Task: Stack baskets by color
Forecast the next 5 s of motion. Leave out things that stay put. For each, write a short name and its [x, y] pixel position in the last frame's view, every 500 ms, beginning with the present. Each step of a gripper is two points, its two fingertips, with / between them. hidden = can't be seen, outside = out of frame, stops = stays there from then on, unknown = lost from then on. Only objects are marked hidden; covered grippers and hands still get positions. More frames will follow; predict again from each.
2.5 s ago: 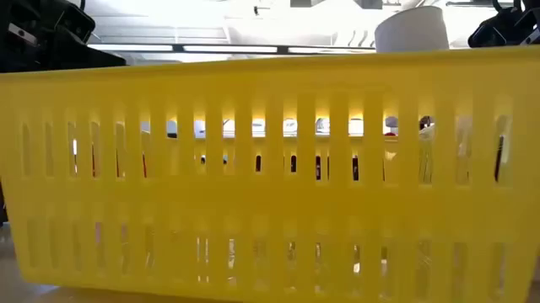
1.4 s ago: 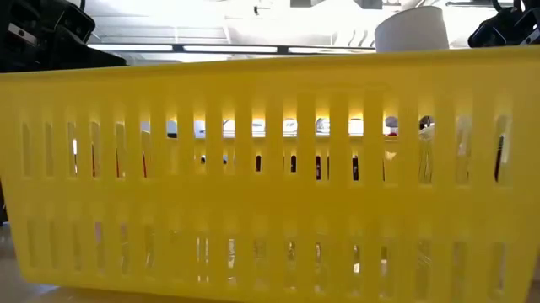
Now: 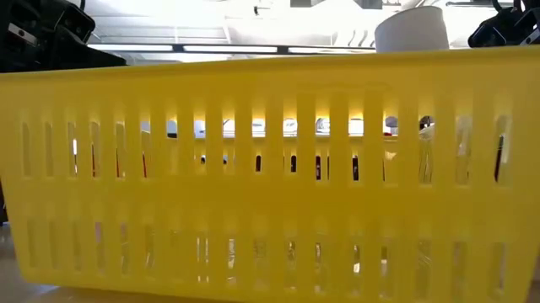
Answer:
right gripper: [447, 74]/[451, 77] [447, 74]/[451, 77] [447, 74]/[451, 77] [447, 74]/[451, 77] [447, 74]/[451, 77] [441, 65]/[444, 68] [428, 38]/[436, 39] [438, 24]/[478, 17] [442, 35]/[499, 37] [434, 23]/[467, 45] [446, 25]/[483, 44]

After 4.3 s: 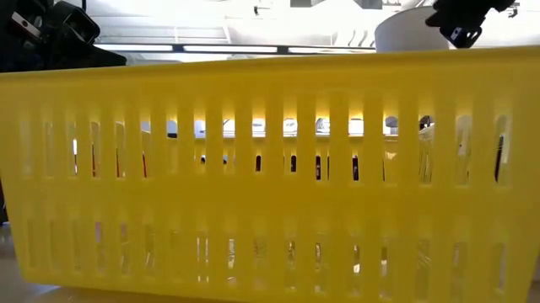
black slotted basket: hidden hidden hidden hidden hidden hidden hidden hidden [440, 88] [396, 65] [340, 49]
left gripper: [126, 59]/[126, 62] [126, 59]/[126, 63] [126, 60]/[126, 63] [126, 60]/[126, 63] [126, 60]/[126, 63] [126, 60]/[126, 63] [126, 60]/[126, 63] [126, 60]/[126, 63] [125, 64]/[125, 68] [124, 69]/[124, 72] [123, 70]/[123, 73]
right gripper: [429, 23]/[460, 45] [441, 24]/[477, 45] [457, 38]/[496, 55] [475, 95]/[521, 105] [477, 121]/[527, 130] [479, 136]/[522, 144] [483, 151]/[504, 155] [475, 148]/[483, 151] [439, 113]/[448, 115] [383, 56]/[391, 59] [336, 28]/[342, 31]

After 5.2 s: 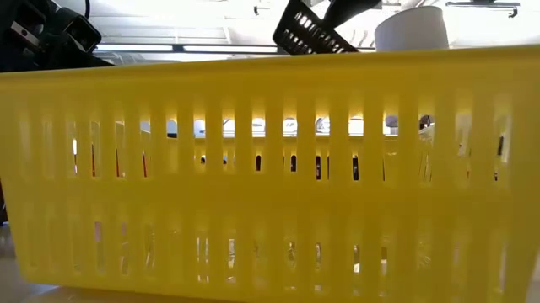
black slotted basket: [322, 49] [314, 40] [314, 47] [322, 85] [325, 130] hidden hidden hidden hidden hidden hidden
left gripper: [123, 70]/[123, 73] [123, 70]/[123, 73] [122, 71]/[122, 75] [120, 74]/[120, 78] [118, 77]/[118, 80] [115, 83]/[115, 86] [114, 84]/[114, 88] [119, 81]/[118, 84] [130, 72]/[128, 76] [135, 77]/[127, 81] [134, 89]/[121, 93]
right gripper: [321, 25]/[327, 29] [307, 10]/[312, 13] [307, 23]/[313, 26] [308, 66]/[314, 68] [303, 111]/[309, 113] [295, 145]/[302, 148] [292, 157]/[301, 159] [291, 140]/[310, 143] [300, 91]/[322, 95] [304, 85]/[329, 89] [304, 108]/[332, 111]

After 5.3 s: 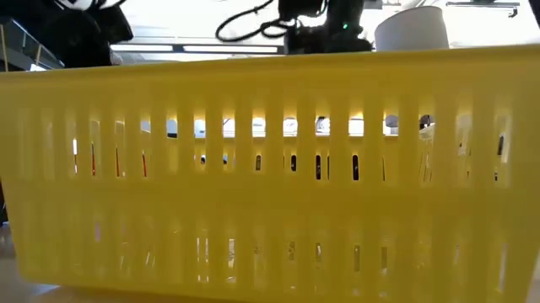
red slotted basket: [131, 189] [131, 189] [131, 189] [131, 189] [131, 189] [143, 184] [187, 136] [234, 61] [223, 89] [214, 105] [207, 110]
left gripper: [133, 97]/[116, 101] [140, 117]/[100, 122] [141, 133]/[95, 138] [135, 151]/[91, 155] [118, 173]/[97, 175] [120, 173]/[114, 176] [165, 130]/[159, 133] [226, 63]/[219, 66] [204, 93]/[198, 96] [190, 107]/[184, 110] [182, 110]/[176, 112]
right gripper: [304, 122]/[333, 125] [309, 151]/[333, 152] [310, 153]/[331, 155] [310, 153]/[331, 155] [317, 155]/[336, 156] [326, 147]/[344, 149] [333, 122]/[354, 124] [344, 88]/[368, 91] [312, 48]/[324, 48] [275, 36]/[283, 35] [237, 46]/[248, 47]

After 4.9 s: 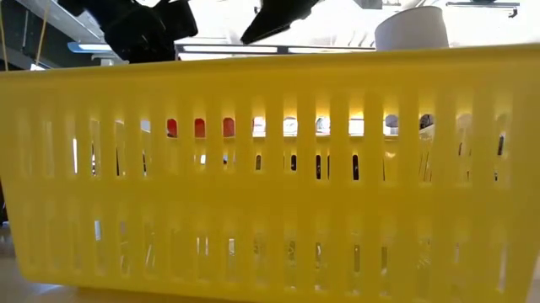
red slotted basket: [208, 109] [206, 111] [210, 111] [214, 110] [223, 108] [256, 101] [302, 100] [325, 93] [339, 94] [329, 113] [323, 141]
left gripper: [182, 109]/[176, 112] [179, 111]/[173, 114] [183, 112]/[177, 115] [187, 113]/[181, 115] [197, 110]/[187, 114] [223, 95]/[195, 102] [228, 87]/[196, 95] [218, 91]/[187, 98] stops
right gripper: [241, 40]/[250, 41] [221, 67]/[241, 71] [228, 80]/[249, 83] [235, 93]/[256, 96] [247, 103]/[266, 106] [284, 105]/[290, 108] [323, 104]/[329, 107] [349, 101]/[356, 104] [364, 103]/[371, 105] [356, 117]/[363, 120] [347, 140]/[354, 142]

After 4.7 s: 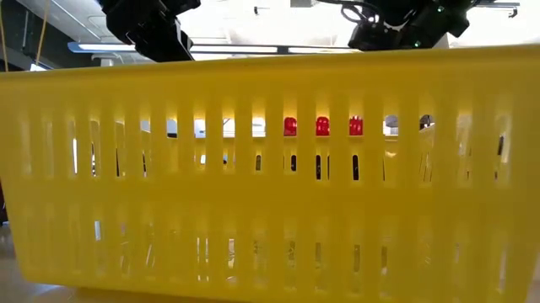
red slotted basket: [326, 120] [321, 156] hidden hidden hidden hidden hidden hidden hidden hidden hidden
small yellow basket: hidden hidden hidden hidden hidden hidden hidden hidden hidden [451, 130] [391, 97]
left gripper: [218, 91]/[187, 98] [218, 91]/[187, 98] [218, 91]/[187, 98] [218, 91]/[187, 98] [218, 91]/[187, 98] [218, 91]/[187, 98] [218, 91]/[187, 98] [218, 91]/[187, 98] [218, 91]/[187, 98] [216, 93]/[186, 99] [202, 102]/[170, 108]
right gripper: [354, 122]/[361, 125] [342, 151]/[348, 154] [346, 147]/[360, 150] [351, 142]/[371, 146] [365, 139]/[390, 143] [419, 139]/[448, 143] [461, 142]/[494, 146] [477, 156]/[510, 160] [481, 164]/[491, 167] [468, 126]/[477, 129] [417, 99]/[425, 102]

